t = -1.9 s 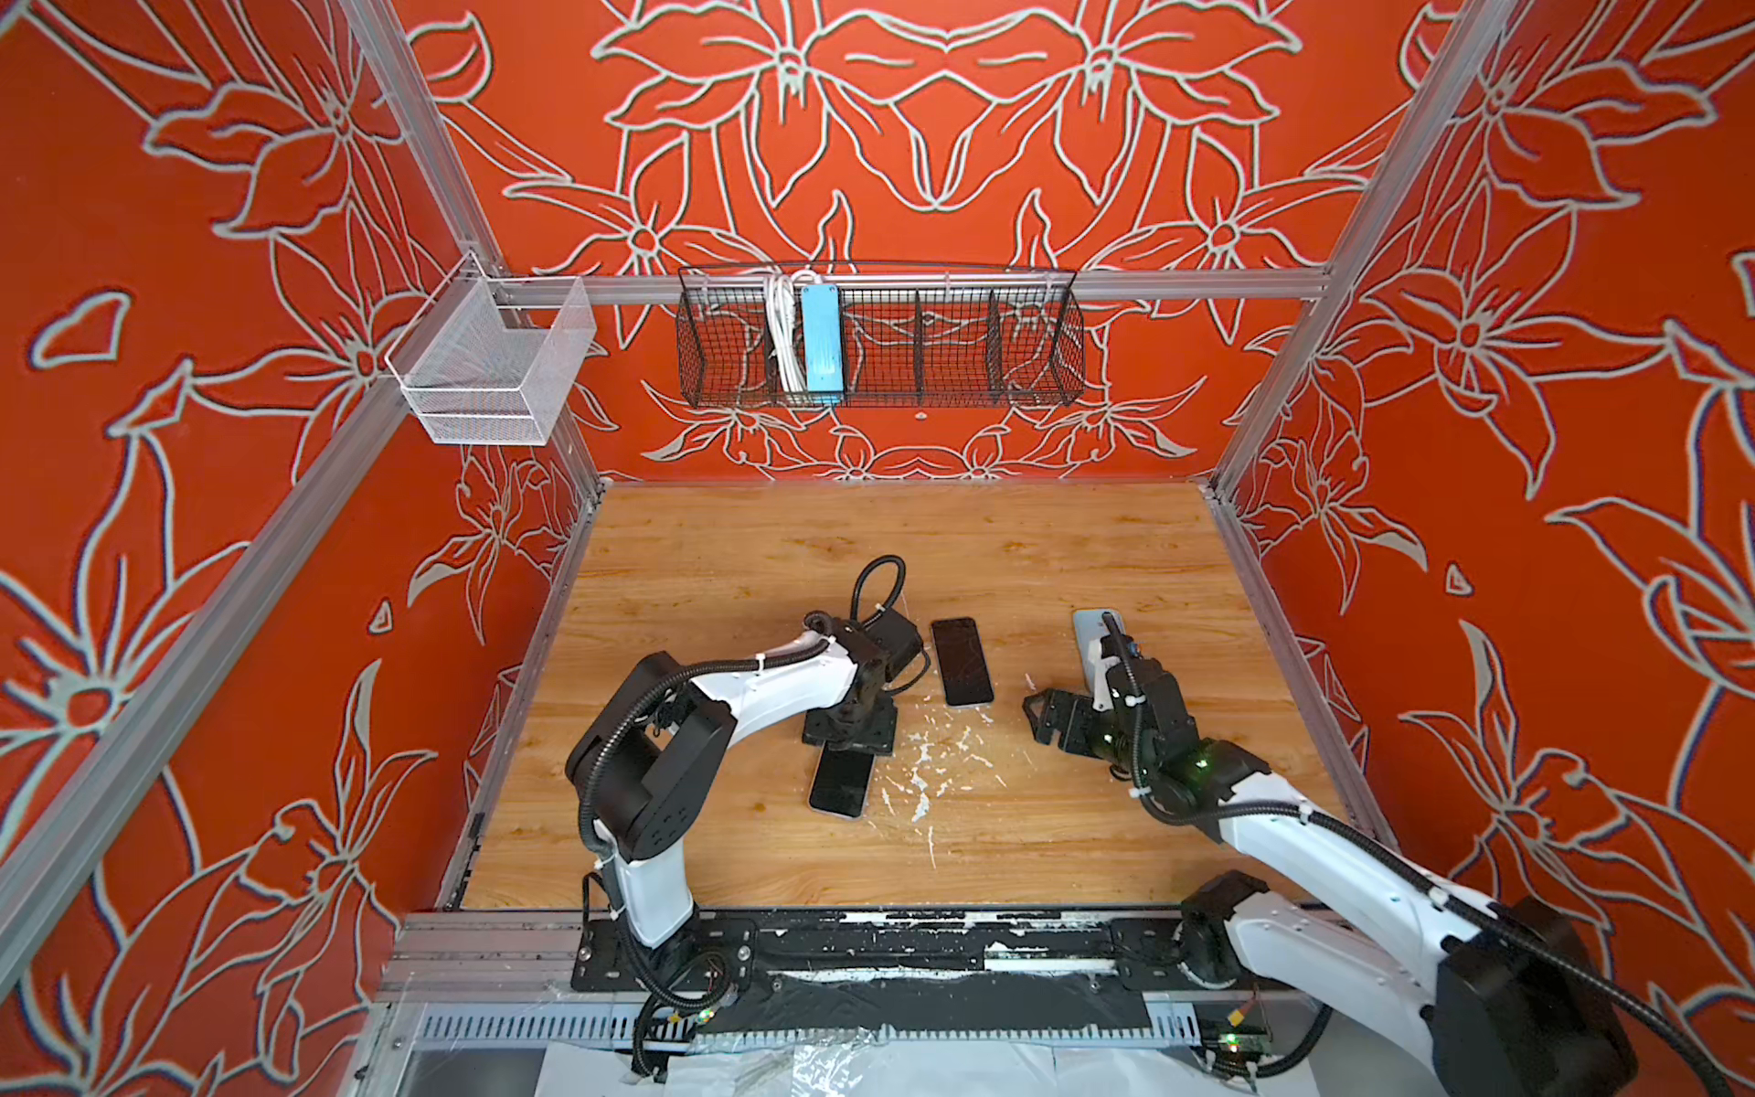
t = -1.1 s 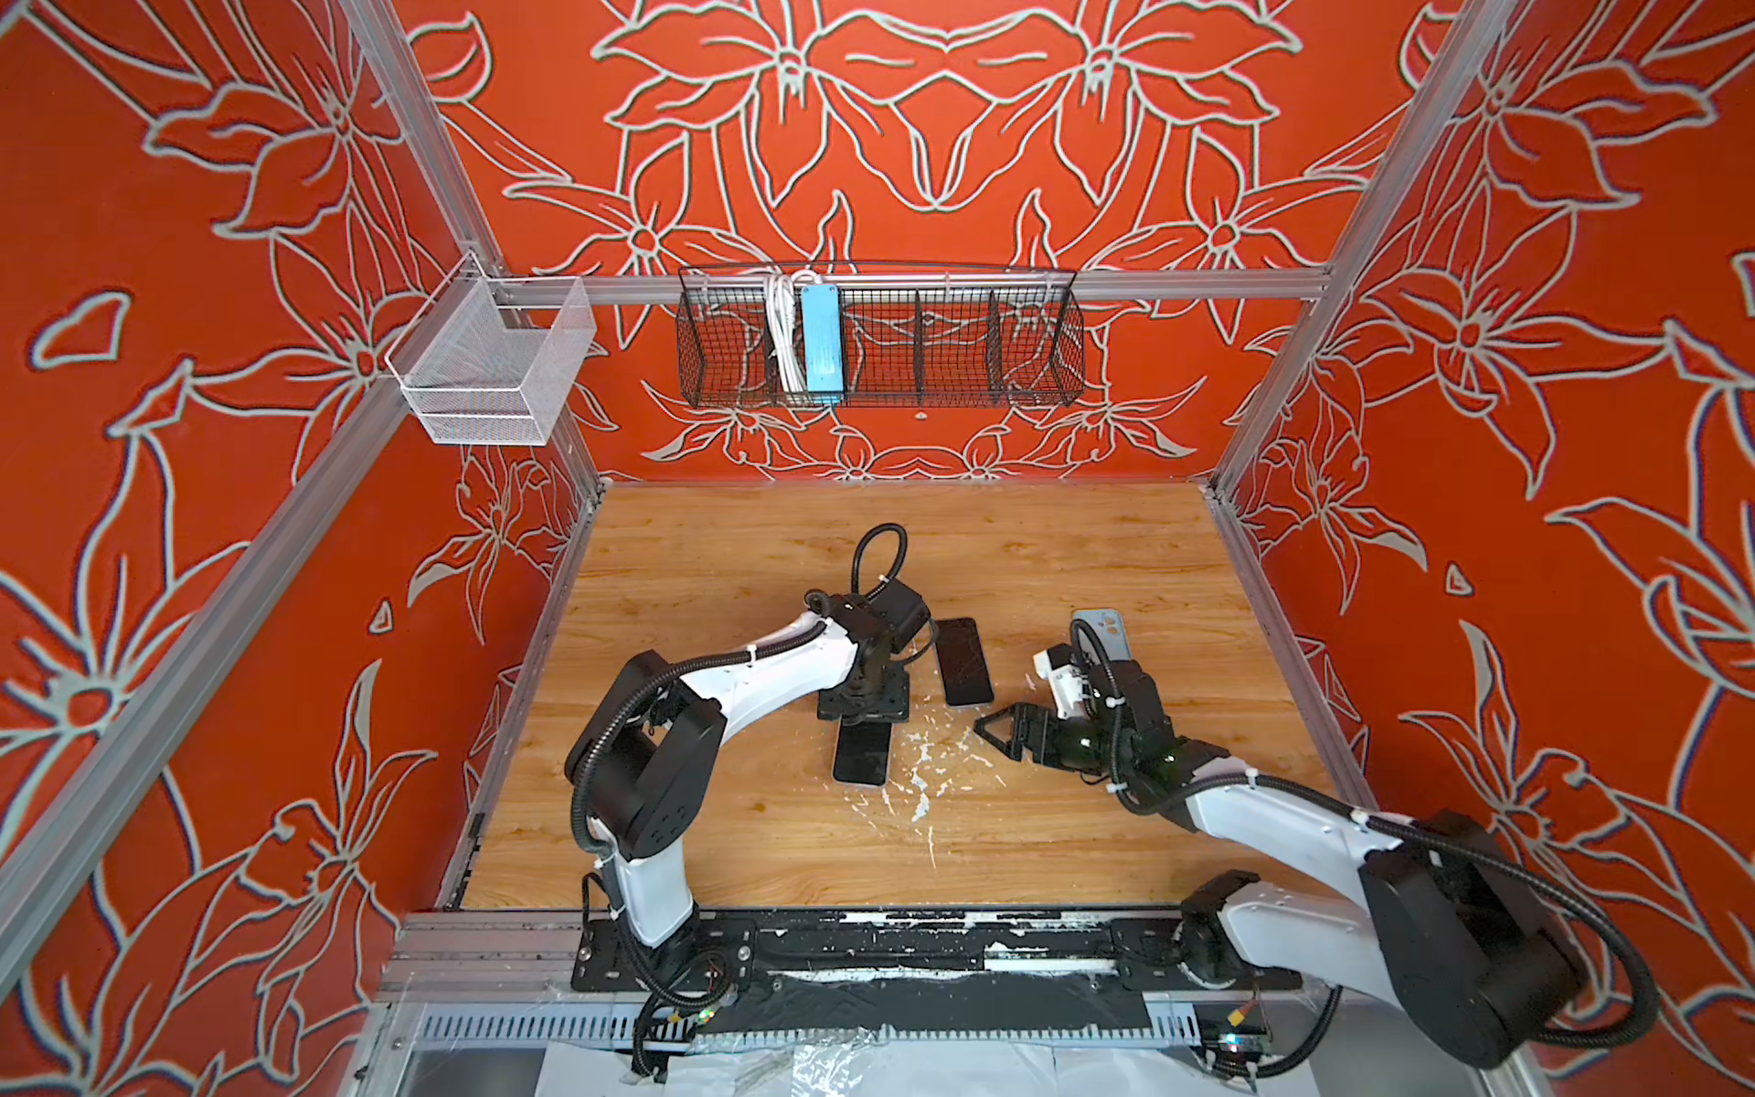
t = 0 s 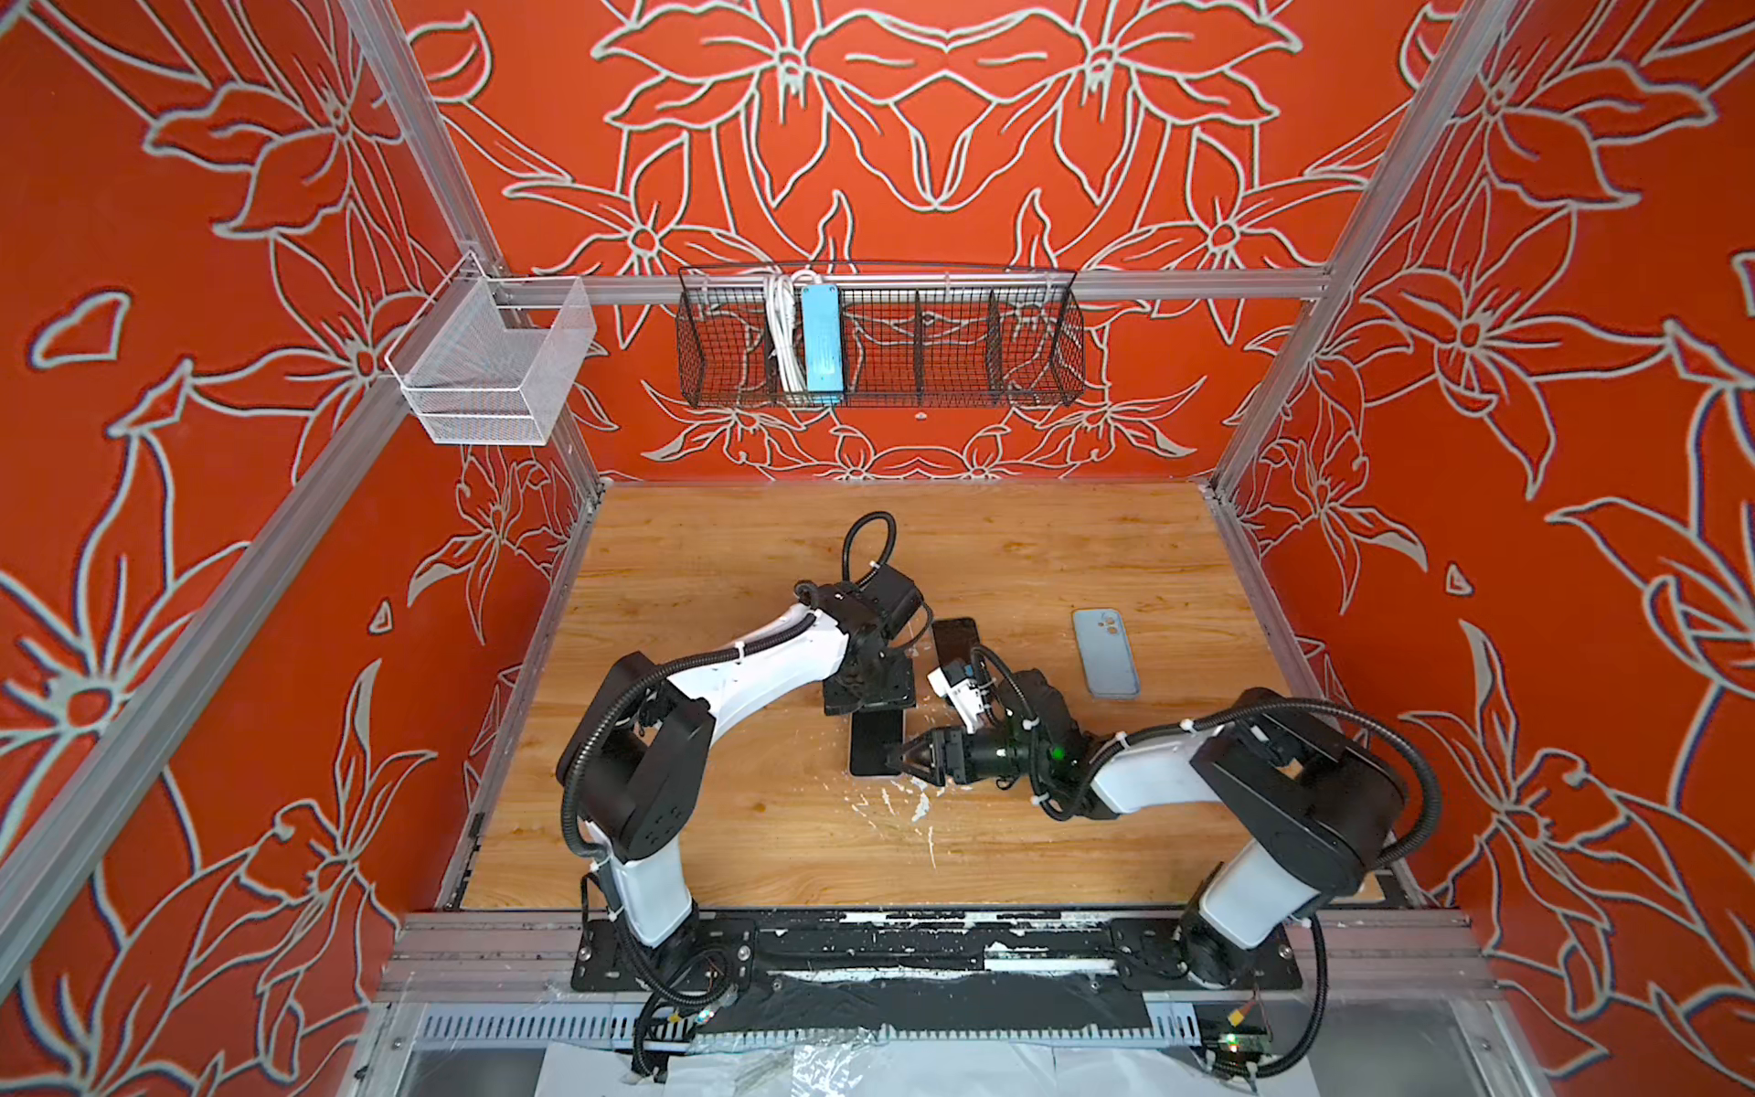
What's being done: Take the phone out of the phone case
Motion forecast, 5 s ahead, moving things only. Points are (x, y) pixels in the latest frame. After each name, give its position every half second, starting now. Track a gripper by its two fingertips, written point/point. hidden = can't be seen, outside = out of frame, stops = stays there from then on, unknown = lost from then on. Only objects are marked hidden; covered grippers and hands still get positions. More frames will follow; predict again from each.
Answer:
black phone in a pale pink case: (875, 727) (875, 719) (877, 716) (875, 709) (882, 690) (890, 684) (896, 663) stops
robot's left gripper: (854, 706)/(904, 701) (854, 699)/(904, 692) (853, 695)/(903, 687) (850, 689)/(899, 680) (844, 669)/(909, 651) (824, 639)/(871, 615) (854, 645)/(881, 633) (872, 631)/(885, 625) stops
robot's right gripper: (889, 761)/(910, 758) (884, 756)/(894, 756) (886, 753)/(890, 754) (885, 744)/(888, 745) (888, 729)/(891, 730) (898, 726)/(900, 727) (914, 701)/(915, 701) stops

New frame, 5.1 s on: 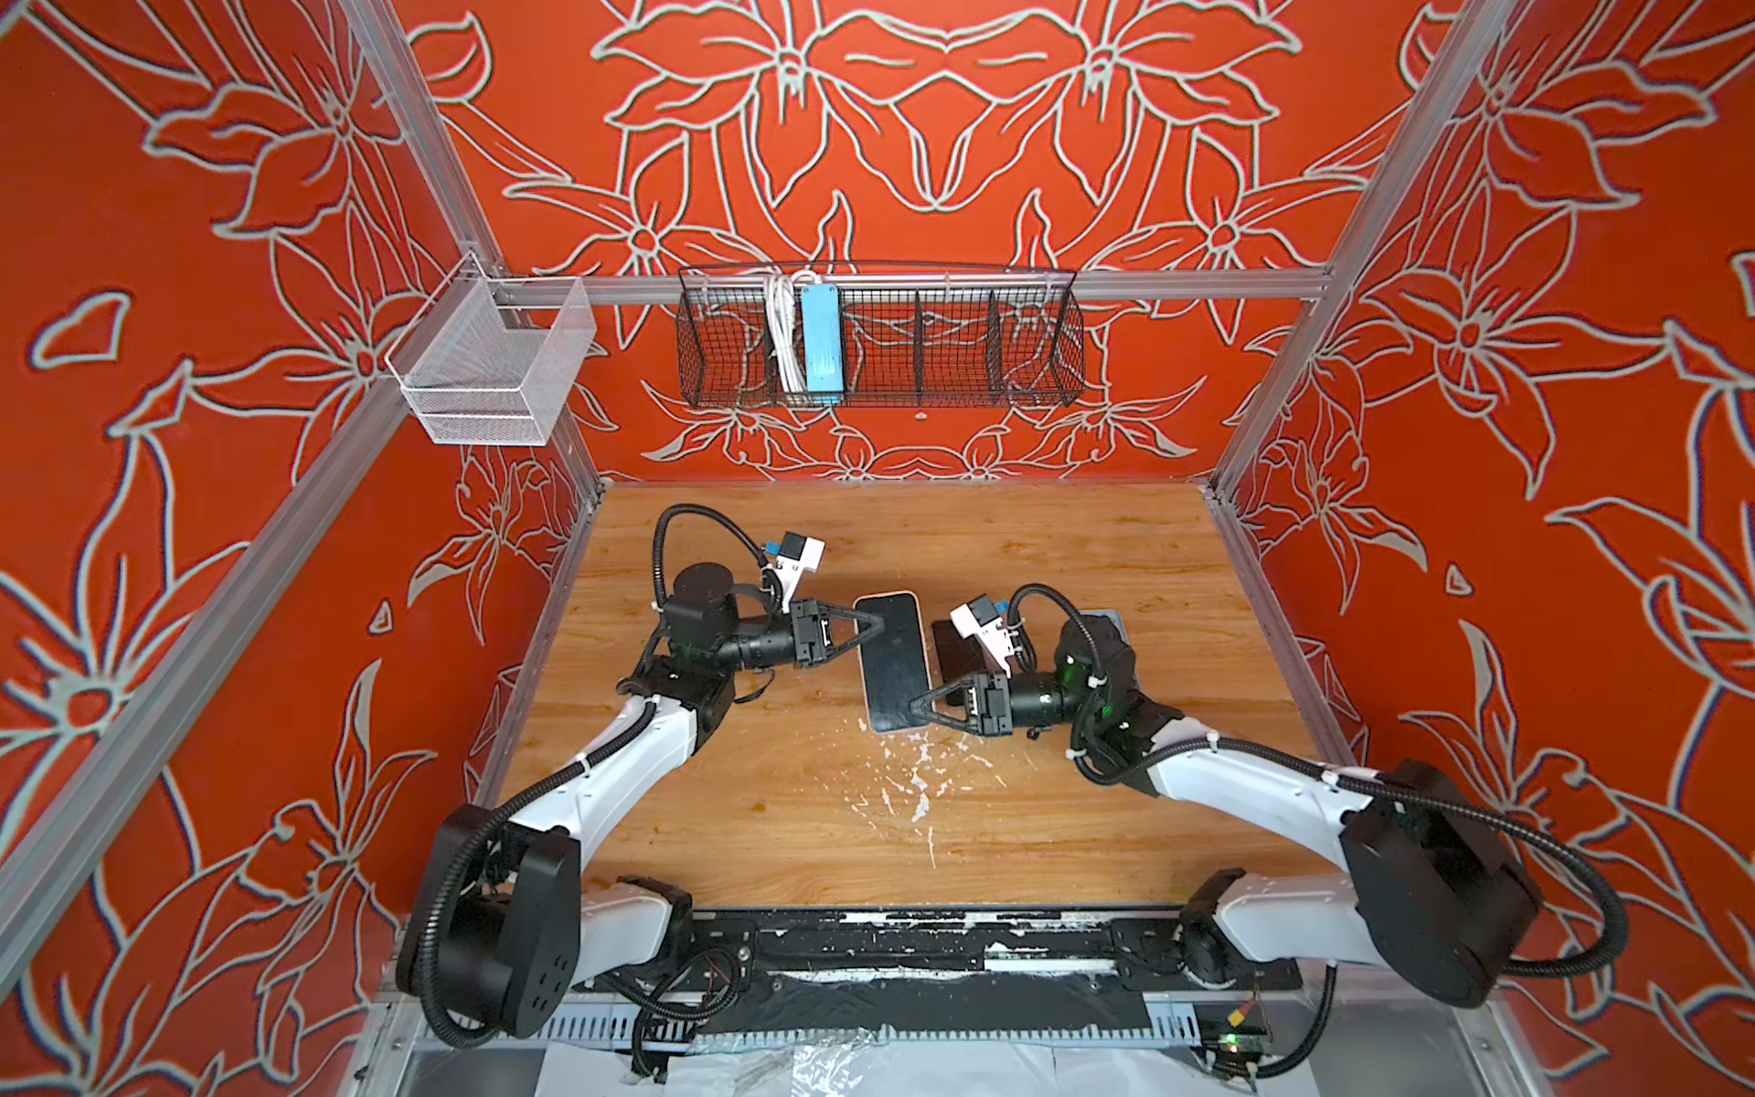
black phone in a pale pink case: (894, 661) (881, 632) (870, 601) (879, 588) (883, 583) (883, 579) (882, 575) stops
robot's left gripper: (880, 626)/(882, 625) (861, 602)/(862, 600) (831, 577)/(831, 574) (844, 570)/(844, 568) stops
robot's right gripper: (911, 708)/(911, 708) (933, 682)/(938, 679) (964, 668)/(975, 671) (921, 674)/(937, 671) (911, 641)/(925, 637) (908, 632)/(917, 630) (896, 621)/(902, 620) stops

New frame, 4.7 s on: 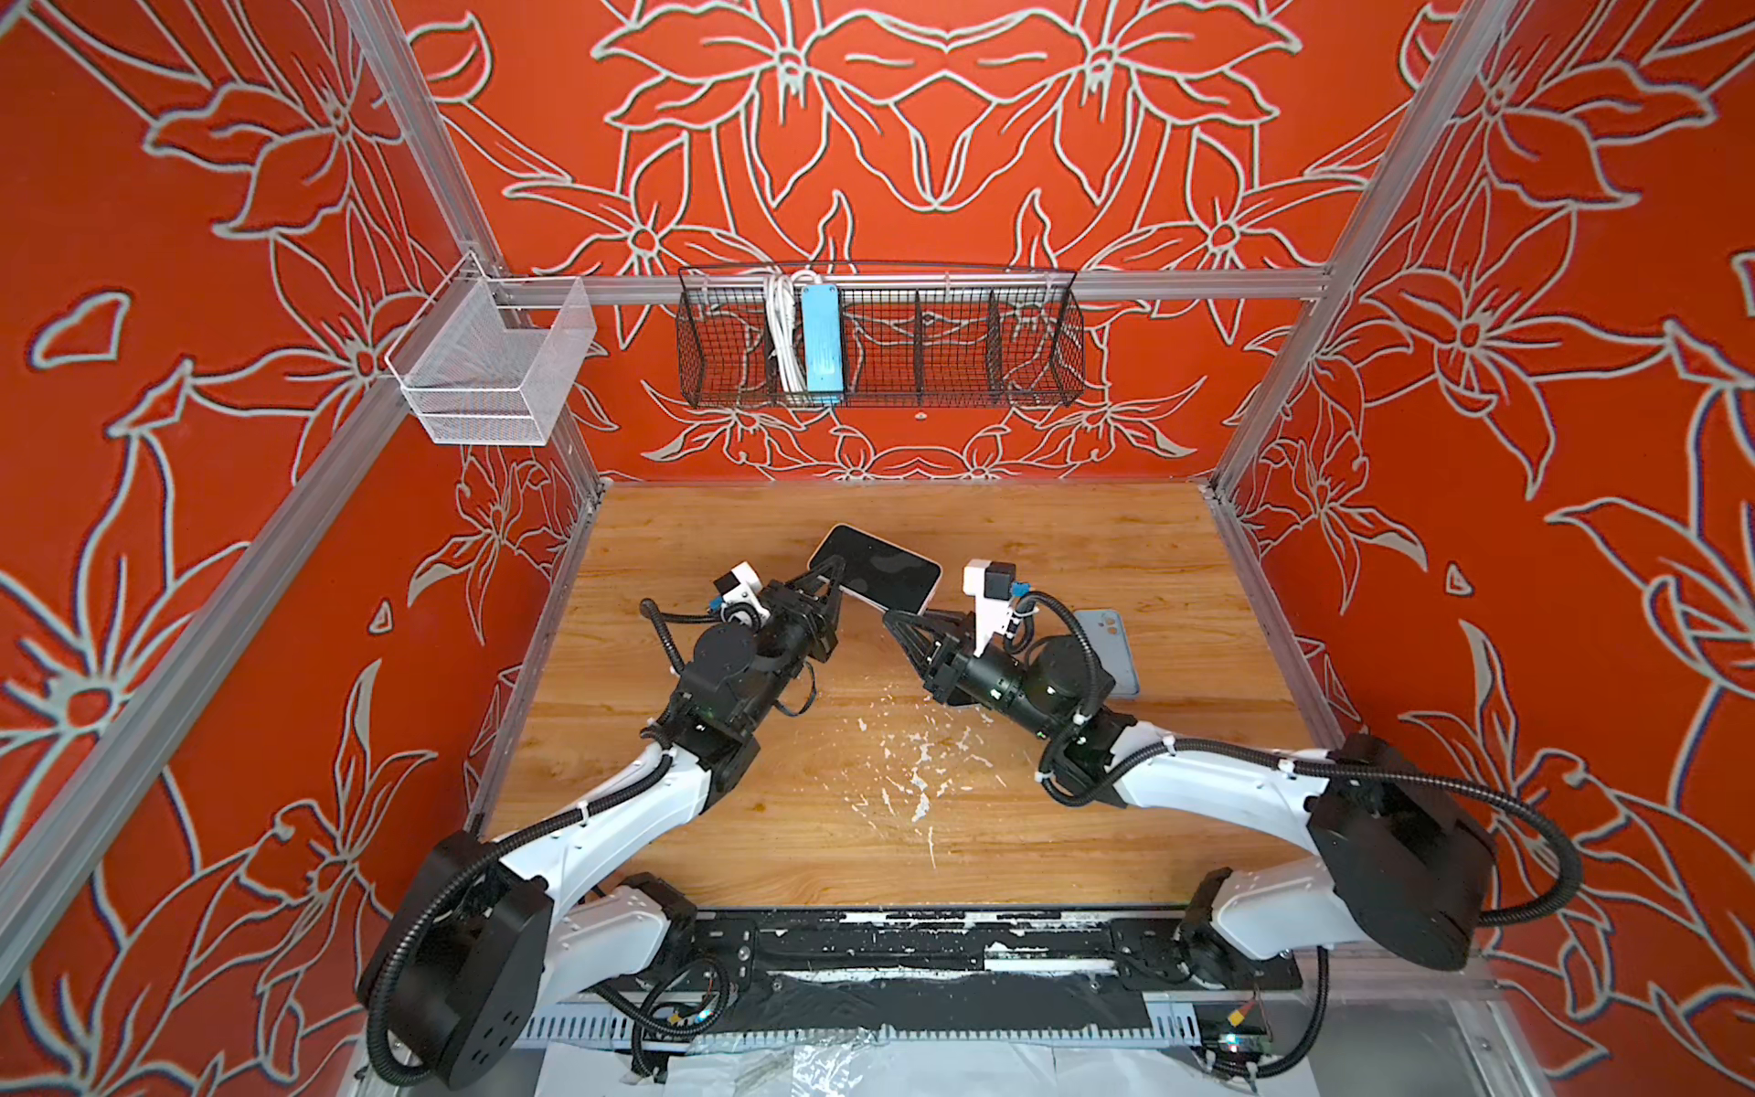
black phone in a pale pink case: (875, 573) (887, 559) (899, 546) (907, 553) (896, 554) (896, 559) (898, 569) (897, 588) (895, 600) stops
robot's left gripper: (845, 566)/(843, 562) (854, 562)/(852, 558) (866, 534)/(863, 530) (876, 533)/(876, 530) (865, 503)/(868, 503) (892, 516)/(894, 519) (897, 528)/(898, 531) (899, 552)/(899, 555) stops
robot's right gripper: (884, 619)/(889, 614) (894, 620)/(899, 613) (899, 654)/(904, 649) (945, 641)/(951, 635) (944, 644)/(954, 630) (942, 649)/(964, 608) (932, 668)/(953, 612) (911, 674)/(926, 623) (908, 677)/(920, 634) (904, 672)/(910, 645) (899, 682)/(902, 665)

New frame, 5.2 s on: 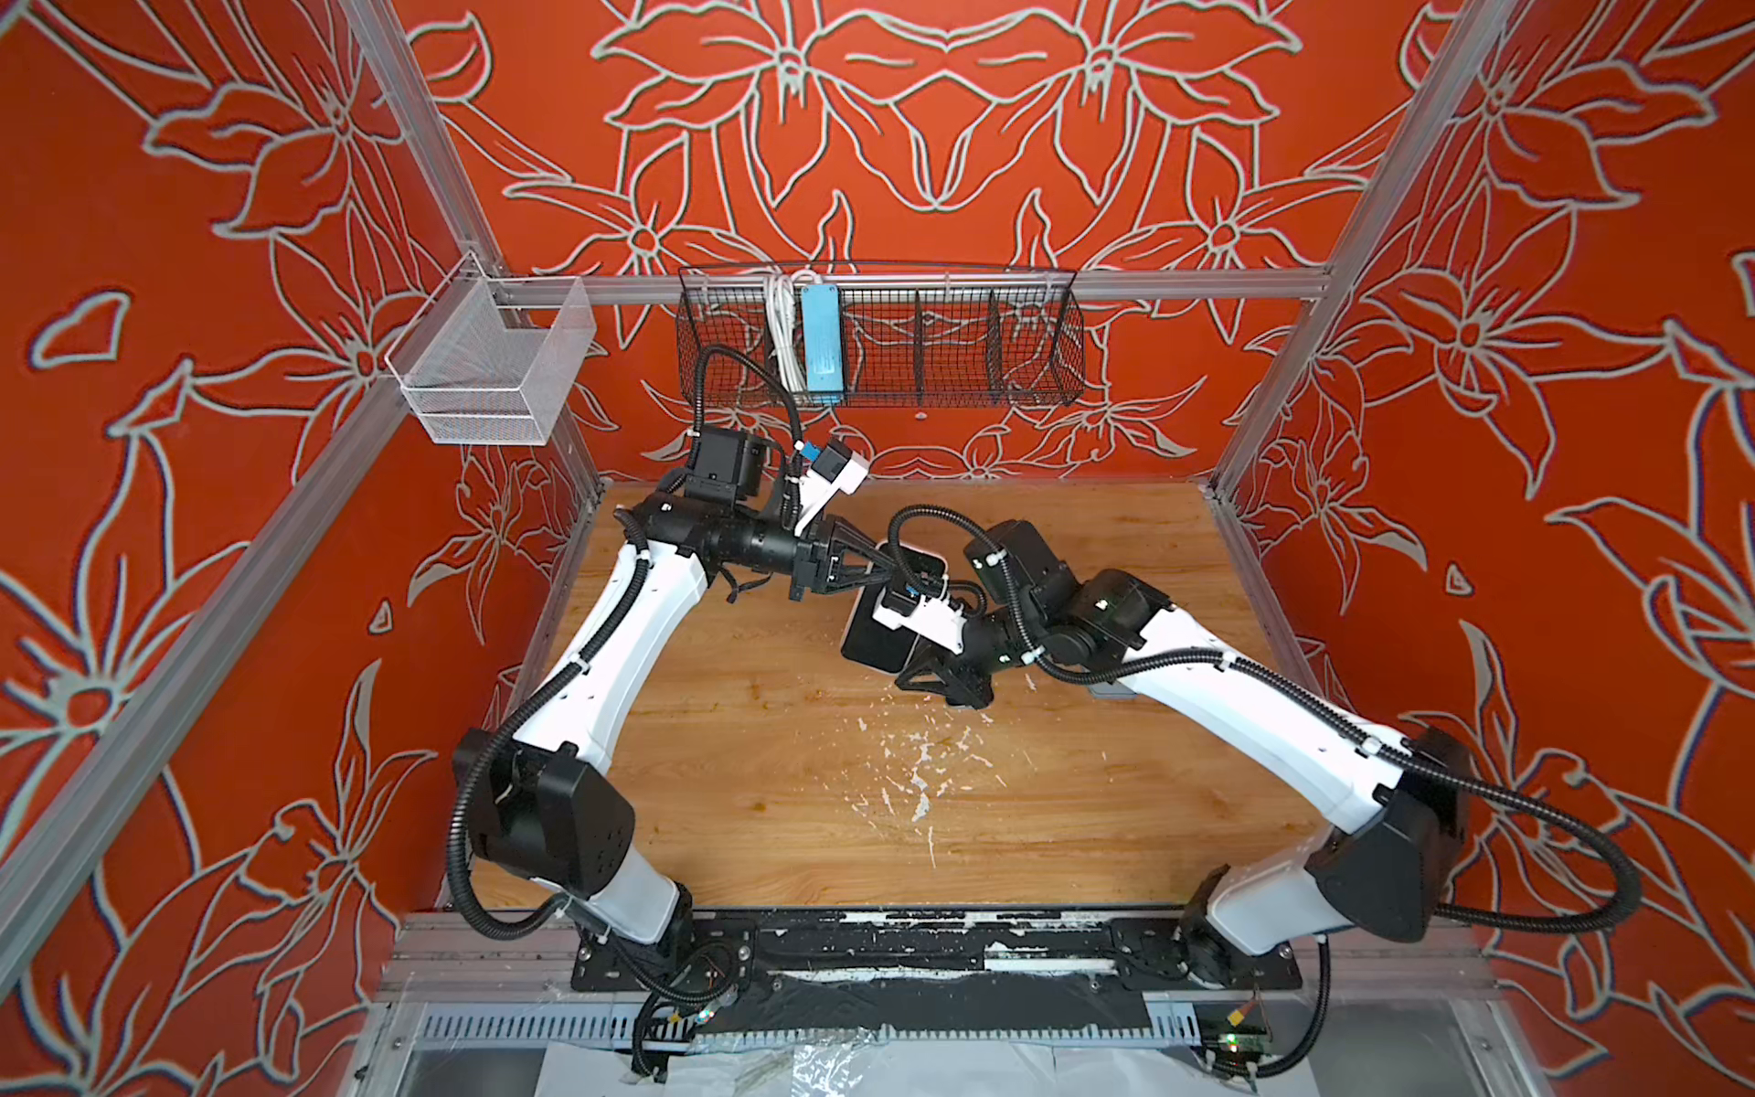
black phone in a pale pink case: (894, 609) (897, 609) (894, 606) (891, 609) (888, 606) (888, 620) (897, 612) (910, 606) (872, 604) (833, 601) (823, 573)
robot's left gripper: (899, 567)/(899, 571) (900, 566)/(899, 570) (899, 566)/(899, 569) (896, 567)/(895, 571) (900, 563)/(898, 566) (920, 575)/(918, 578) (928, 569)/(926, 572) (936, 564)/(935, 568) (886, 493)/(888, 493) (804, 570)/(805, 566) (797, 545)/(795, 541)
robot's right gripper: (897, 686)/(899, 674) (891, 693)/(895, 675) (893, 689)/(896, 674) (892, 683)/(893, 673) (886, 690)/(888, 680) (875, 706)/(875, 704) (878, 705)/(880, 694) (900, 678)/(905, 656) (936, 647)/(946, 626) (928, 632)/(946, 608) (907, 644)/(925, 634)

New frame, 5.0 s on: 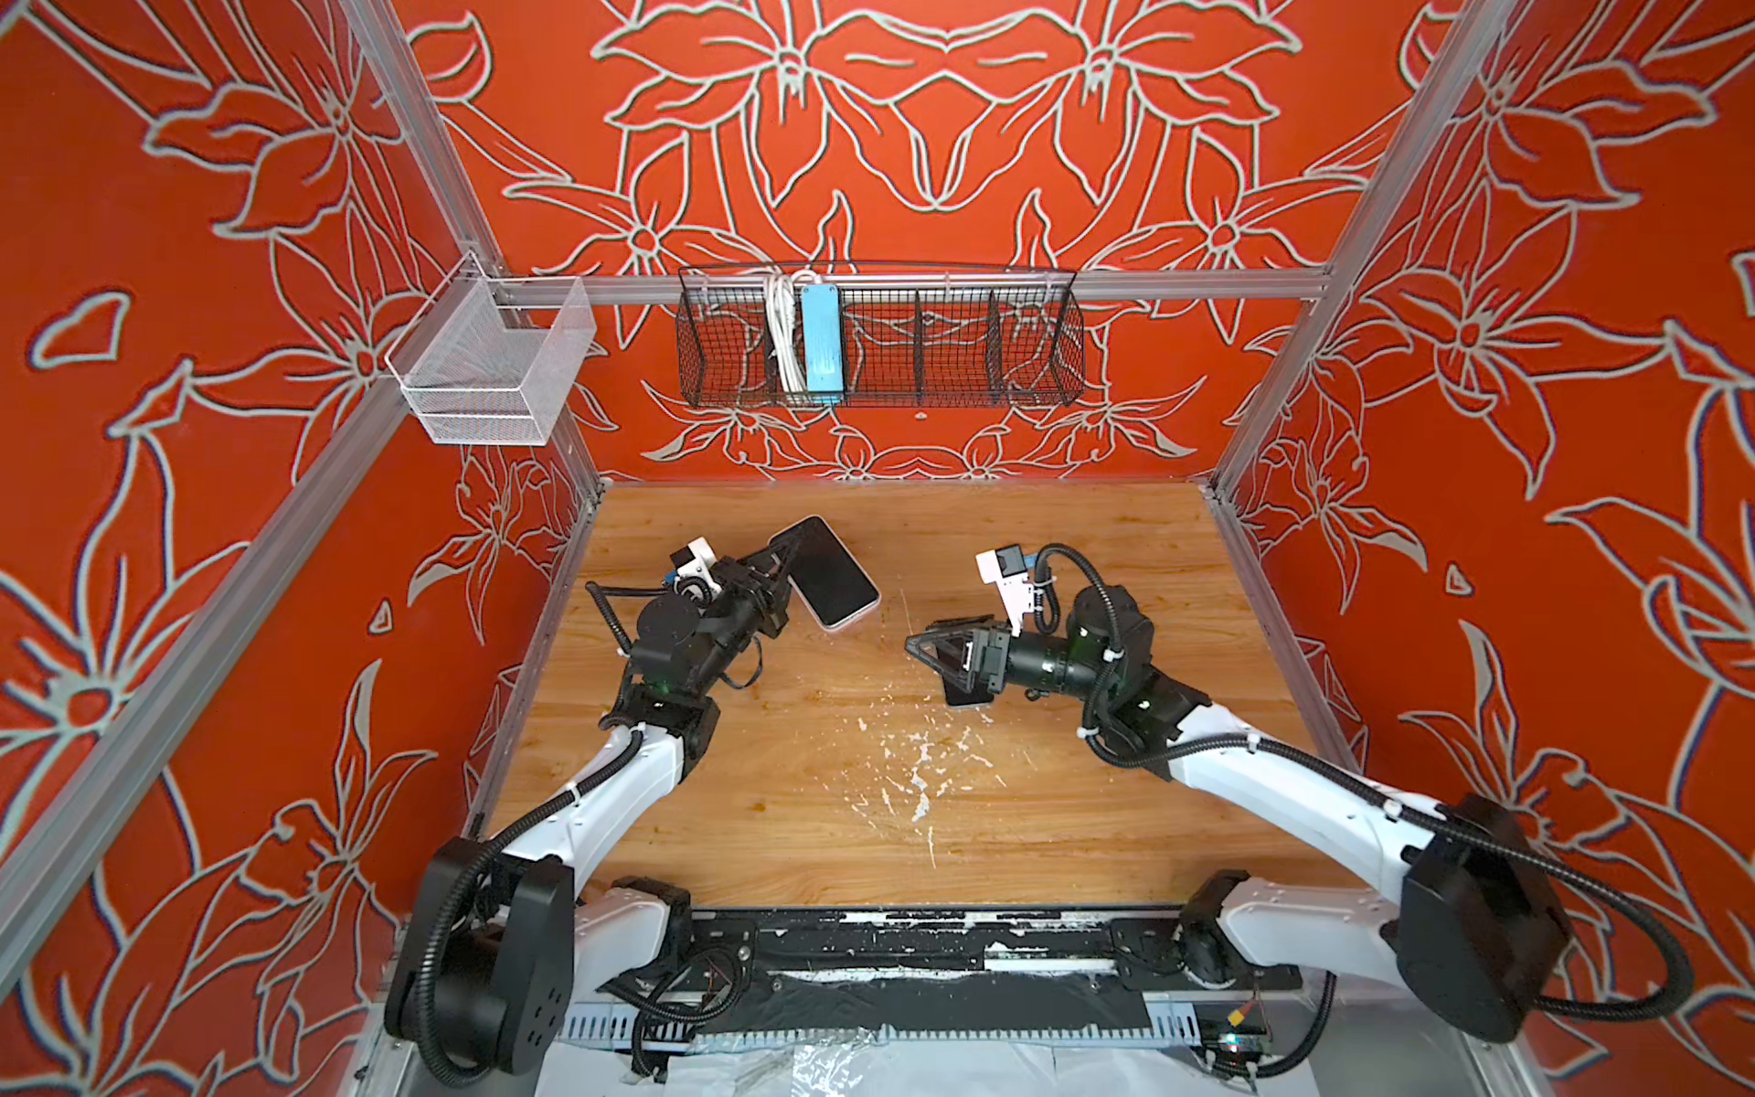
black phone in a pale pink case: (823, 573) (845, 565) (877, 559) (874, 583) (869, 592) (868, 597) (867, 602) (868, 603) (873, 608) (879, 616) (875, 601)
robot's left gripper: (797, 545)/(795, 541) (821, 529)/(820, 525) (882, 510)/(882, 508) (886, 534)/(886, 533) (880, 542)/(881, 542) (877, 559)/(878, 559) (879, 558)/(880, 558) (884, 551)/(884, 552) (892, 555)/(892, 556) (900, 562)/(900, 563) (911, 565)/(911, 565)
robot's right gripper: (907, 644)/(925, 634) (884, 640)/(899, 621) (896, 672)/(905, 639) (899, 681)/(909, 649) (891, 690)/(900, 657) (881, 696)/(890, 664) (867, 702)/(872, 676) (862, 700)/(864, 686) (865, 704)/(866, 695) stops

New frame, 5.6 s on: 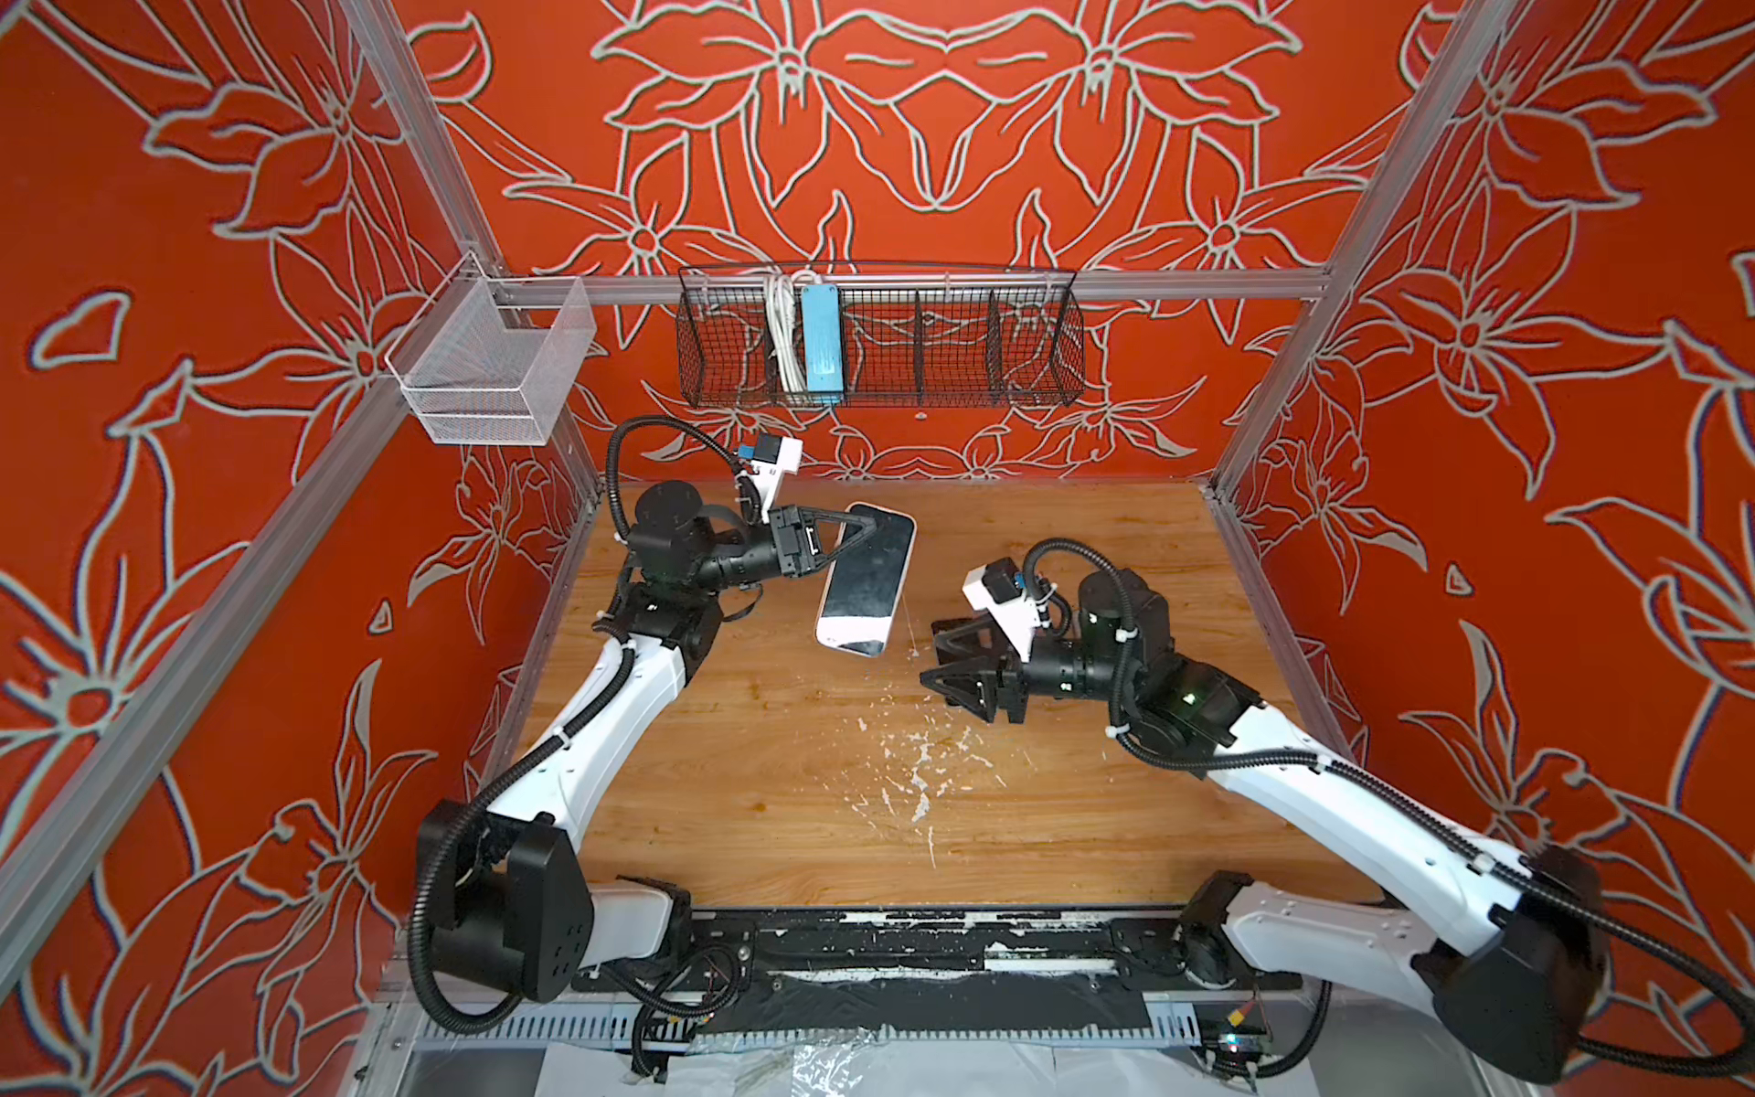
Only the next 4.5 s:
black phone in a pale pink case: (867, 579) (825, 587) (823, 590) (824, 582) (828, 584) (834, 587) (838, 587) (841, 586) (840, 576) (841, 560)
robot's left gripper: (871, 526)/(872, 525) (806, 542)/(807, 539) (798, 553)/(797, 550) (797, 546)/(796, 542) (803, 547)/(801, 544) (809, 550)/(808, 546) (812, 551)/(811, 547) (818, 551)/(816, 547) (817, 545)/(815, 542) (818, 524)/(816, 521)
robot's right gripper: (921, 678)/(936, 642) (920, 648)/(935, 636) (888, 656)/(902, 653) (860, 661)/(876, 661) (857, 654)/(873, 654) (858, 651)/(874, 652) (862, 648)/(876, 645) stops

